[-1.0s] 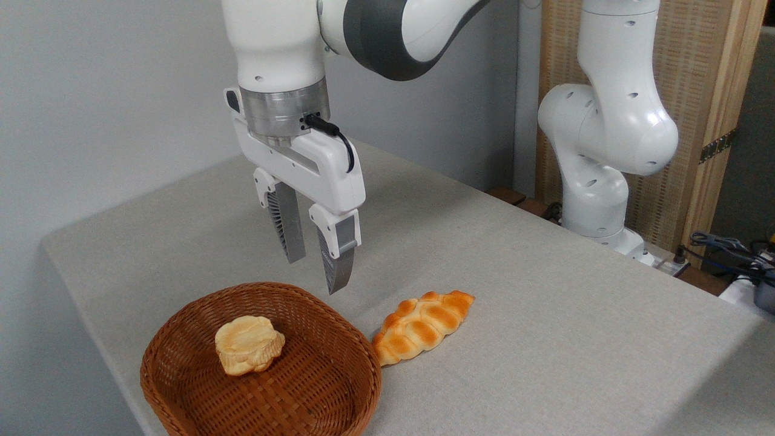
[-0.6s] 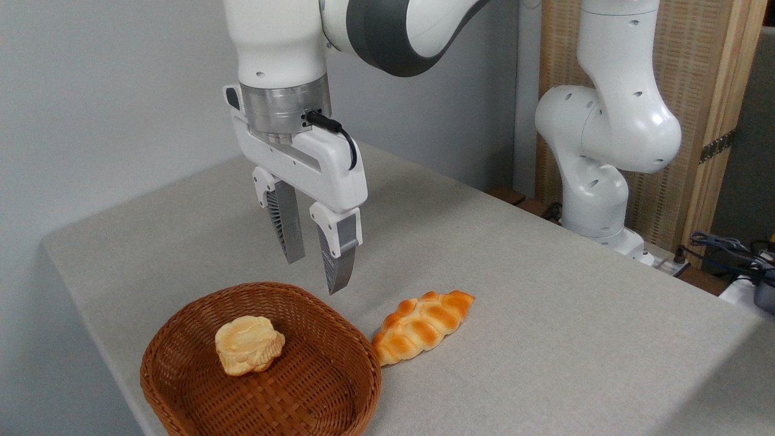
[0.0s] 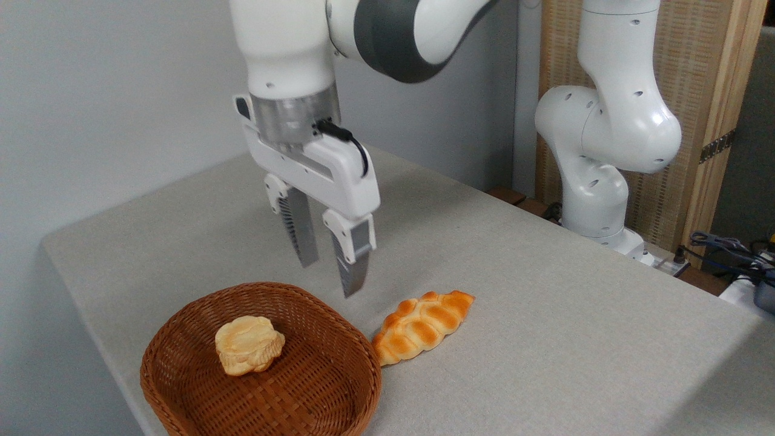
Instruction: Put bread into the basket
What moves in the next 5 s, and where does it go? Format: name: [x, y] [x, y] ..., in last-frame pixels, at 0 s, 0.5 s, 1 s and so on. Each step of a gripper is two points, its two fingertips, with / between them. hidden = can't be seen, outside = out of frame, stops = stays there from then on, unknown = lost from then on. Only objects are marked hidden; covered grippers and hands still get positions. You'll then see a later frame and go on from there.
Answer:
braided golden bread: [421, 326] [421, 326] [421, 326] [421, 326] [421, 326] [410, 321] [360, 293] [309, 300] [258, 360] [251, 360] [247, 398]
white two-finger robot gripper: [310, 264]/[354, 294] [378, 283]/[419, 315] [397, 302]/[435, 337] [397, 315]/[433, 346] [400, 317]/[429, 343] [396, 318]/[413, 331] [346, 285]/[365, 303] [297, 287]/[318, 311] [248, 342]/[270, 373] [240, 340]/[264, 377] [231, 334]/[268, 381]

